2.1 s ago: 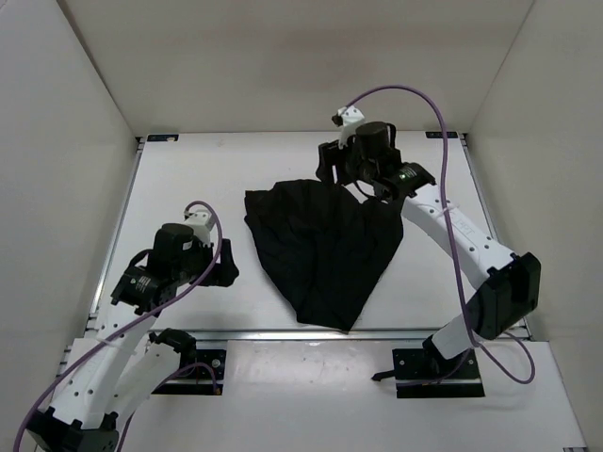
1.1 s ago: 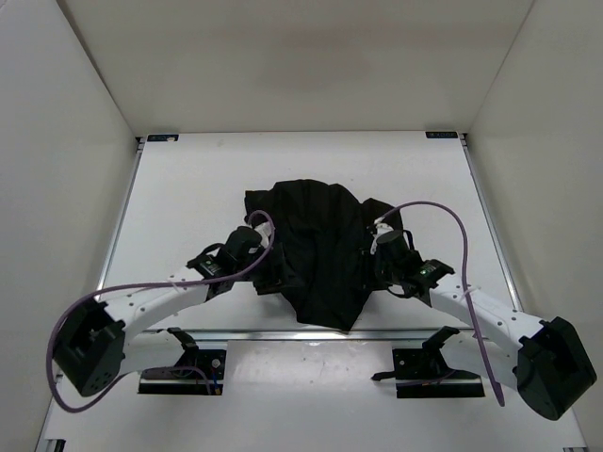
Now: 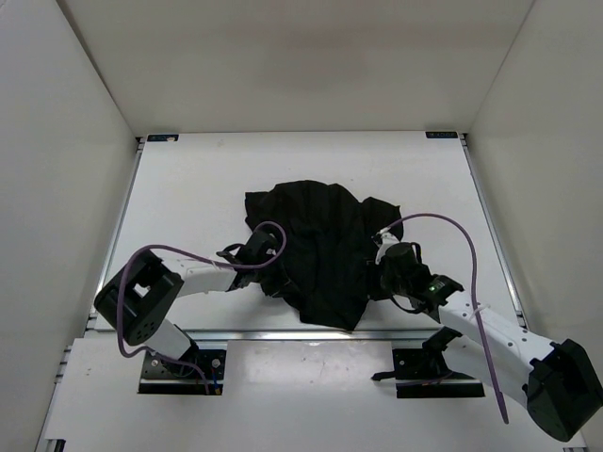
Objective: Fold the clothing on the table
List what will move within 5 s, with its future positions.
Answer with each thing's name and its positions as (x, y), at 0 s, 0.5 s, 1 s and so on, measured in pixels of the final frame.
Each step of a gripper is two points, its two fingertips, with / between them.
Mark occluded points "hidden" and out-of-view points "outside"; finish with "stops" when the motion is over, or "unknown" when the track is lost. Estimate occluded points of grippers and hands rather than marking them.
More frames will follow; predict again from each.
black pleated skirt: (323, 245) (321, 245) (311, 242) (297, 235) (290, 236) (285, 237) (288, 232) (310, 218) (312, 176) (297, 141) (294, 221)
robot's left gripper: (295, 294)/(299, 291) (295, 292)/(295, 292) (283, 288)/(283, 288) (262, 275)/(262, 275) (260, 300)/(260, 300) (263, 302)/(263, 302) (262, 302)/(262, 302) (246, 218)/(246, 218) (227, 150)/(227, 150) (223, 113)/(223, 113) (242, 296)/(255, 281)
robot's right gripper: (351, 291)/(356, 290) (345, 309)/(356, 307) (337, 307)/(340, 306) (356, 263)/(356, 263) (380, 241)/(383, 240) (354, 259)/(361, 257) (356, 263)/(356, 263) (396, 197)/(396, 197) (394, 150)/(394, 150) (392, 121)/(392, 121) (368, 255)/(378, 259)

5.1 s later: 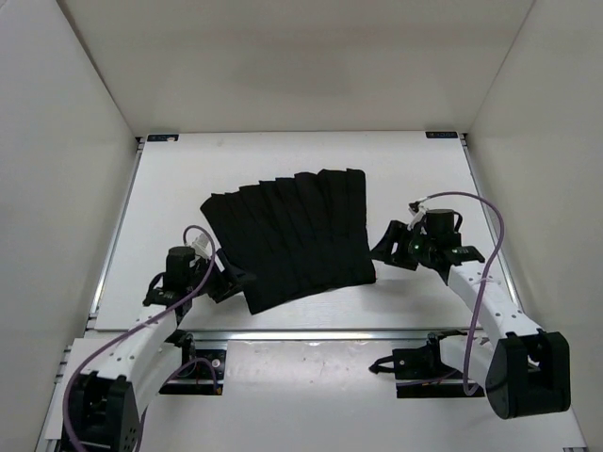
black pleated skirt: (294, 236) (294, 236) (297, 234) (302, 235) (311, 248) (319, 244) (324, 241) stops
robot's left gripper: (242, 288)/(257, 275) (245, 306)/(260, 296) (261, 306)/(261, 306) (248, 293)/(248, 293) (243, 283)/(243, 283) (245, 239)/(245, 239) (233, 206)/(243, 197) (235, 268)/(248, 259) (243, 257)/(255, 249) (248, 248)/(248, 248) (248, 248)/(248, 248)
robot's right gripper: (369, 256)/(382, 261) (369, 277)/(384, 281) (373, 277)/(373, 278) (376, 275)/(376, 275) (385, 288)/(385, 288) (387, 260)/(388, 260) (386, 189)/(401, 195) (385, 234)/(401, 238) (367, 207)/(378, 208) (359, 206)/(359, 206) (373, 200)/(373, 200)

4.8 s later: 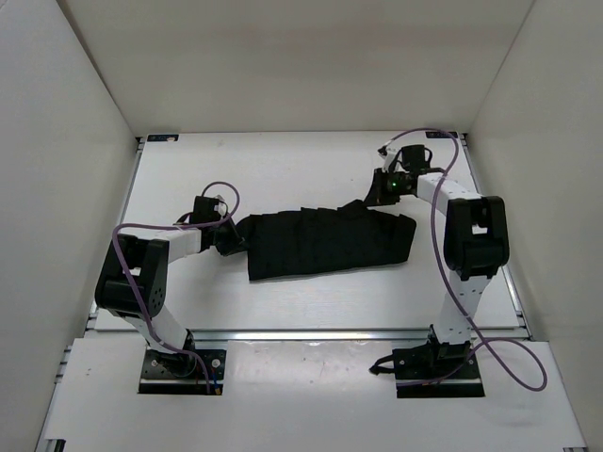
black pleated skirt: (326, 241) (330, 238) (335, 235) (335, 235) (335, 235) (335, 235) (335, 235) (335, 235) (335, 235) (330, 232) (305, 236)
robot's left gripper: (248, 248)/(248, 248) (247, 248)/(247, 248) (246, 248)/(246, 248) (243, 234)/(254, 226) (243, 275)/(255, 267) (250, 274)/(264, 265) (261, 263)/(263, 261) (262, 261)/(262, 261) (262, 263)/(262, 263) (277, 266)/(277, 266) (276, 265)/(276, 265)
robot's right gripper: (364, 204)/(364, 204) (387, 204)/(387, 204) (396, 207)/(396, 207) (397, 188)/(407, 191) (394, 224)/(397, 225) (395, 234)/(407, 240) (399, 245)/(410, 253) (397, 258)/(412, 270) (404, 266)/(404, 266) (408, 222)/(408, 222) (302, 232)/(302, 232)

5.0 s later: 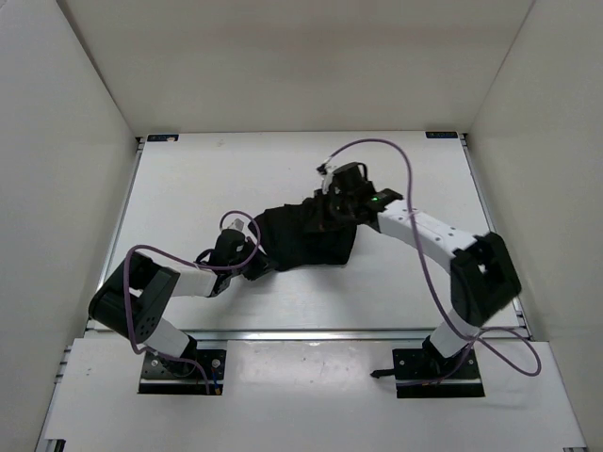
black pleated skirt: (305, 235) (300, 238) (306, 232) (313, 225) (294, 238) (283, 241) (279, 242) (279, 239) (281, 232) (282, 228) (288, 223)
robot's left gripper: (276, 265)/(276, 265) (270, 267)/(270, 267) (269, 267)/(269, 267) (268, 269)/(268, 269) (266, 269)/(266, 269) (264, 272)/(264, 272) (260, 272)/(260, 272) (249, 270)/(259, 262) (258, 262)/(260, 260) (259, 265)/(261, 263) (267, 245)/(276, 238)
robot's right gripper: (307, 230)/(307, 230) (289, 248)/(289, 248) (388, 251)/(388, 251) (403, 249)/(403, 249) (291, 243)/(291, 243) (286, 257)/(286, 257) (261, 260)/(261, 260) (270, 234)/(283, 224) (320, 225)/(320, 225) (300, 243)/(300, 243) (308, 240)/(308, 240)

